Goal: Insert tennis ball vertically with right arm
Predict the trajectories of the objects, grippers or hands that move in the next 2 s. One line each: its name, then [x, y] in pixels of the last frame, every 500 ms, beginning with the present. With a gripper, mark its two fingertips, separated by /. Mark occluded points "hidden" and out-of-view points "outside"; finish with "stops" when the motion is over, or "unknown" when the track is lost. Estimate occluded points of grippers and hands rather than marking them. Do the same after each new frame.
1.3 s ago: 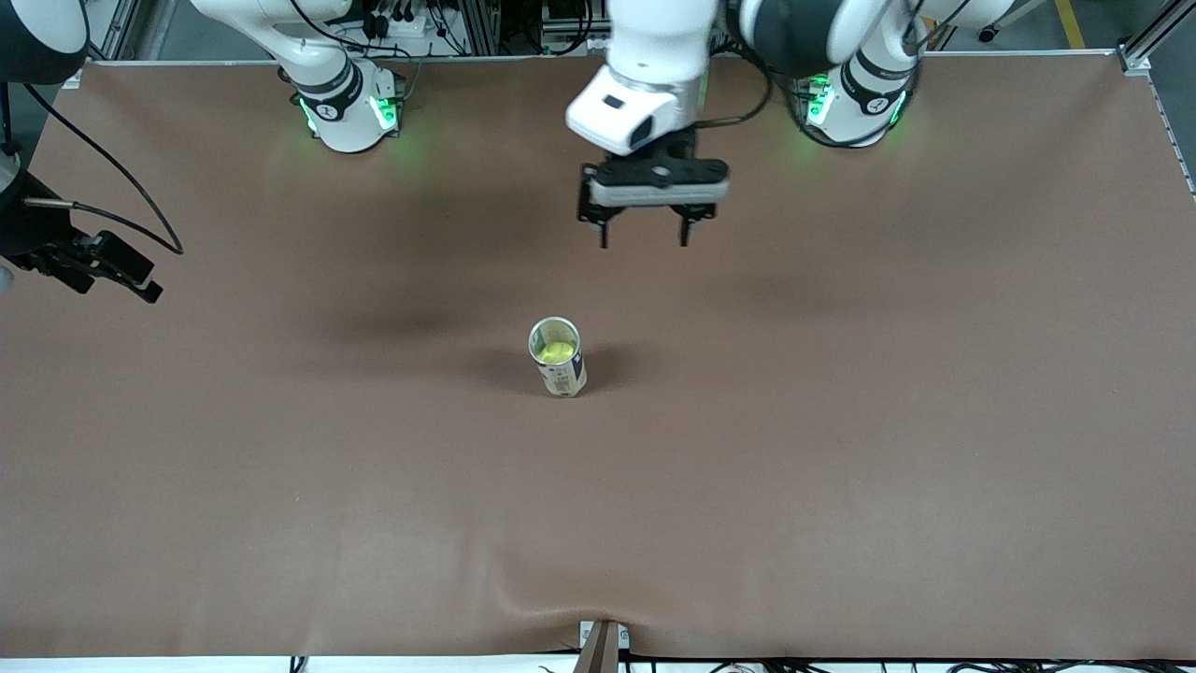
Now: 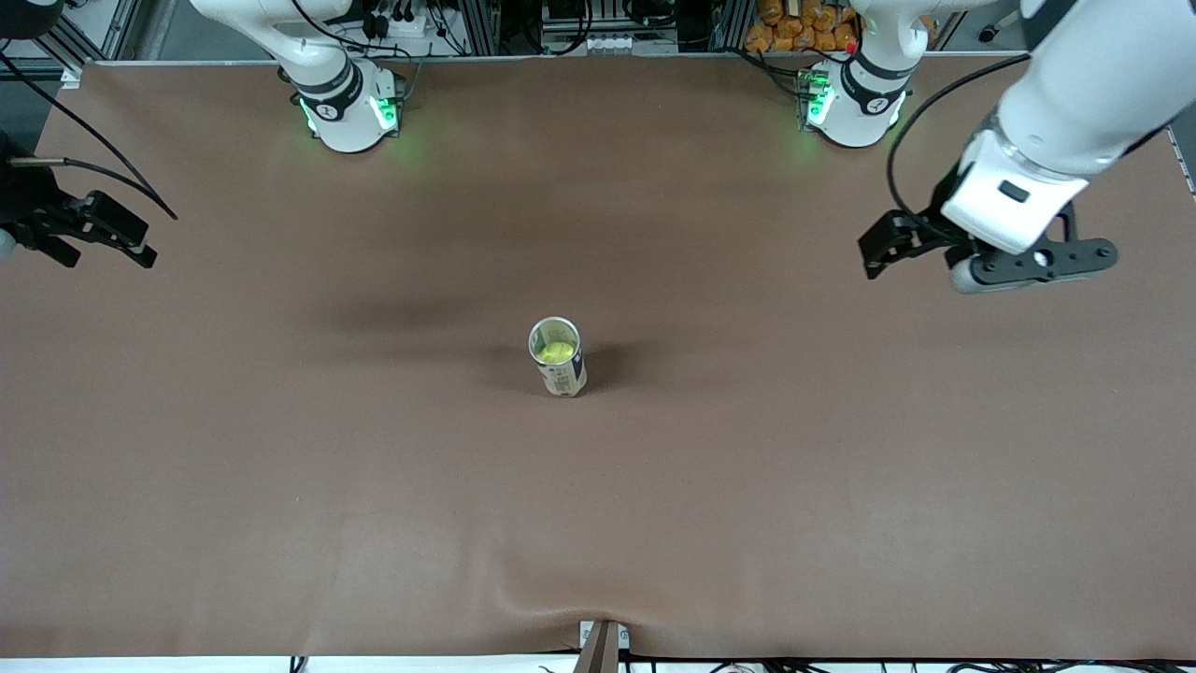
robot's left gripper: [862, 275]/[941, 265] [970, 265]/[1055, 261] [1017, 224]/[1107, 225] [1031, 212]/[1122, 210] [1015, 210]/[1104, 203]
robot's right gripper: [80, 262]/[151, 262] [71, 261]/[143, 262] [88, 239]/[158, 242] stops

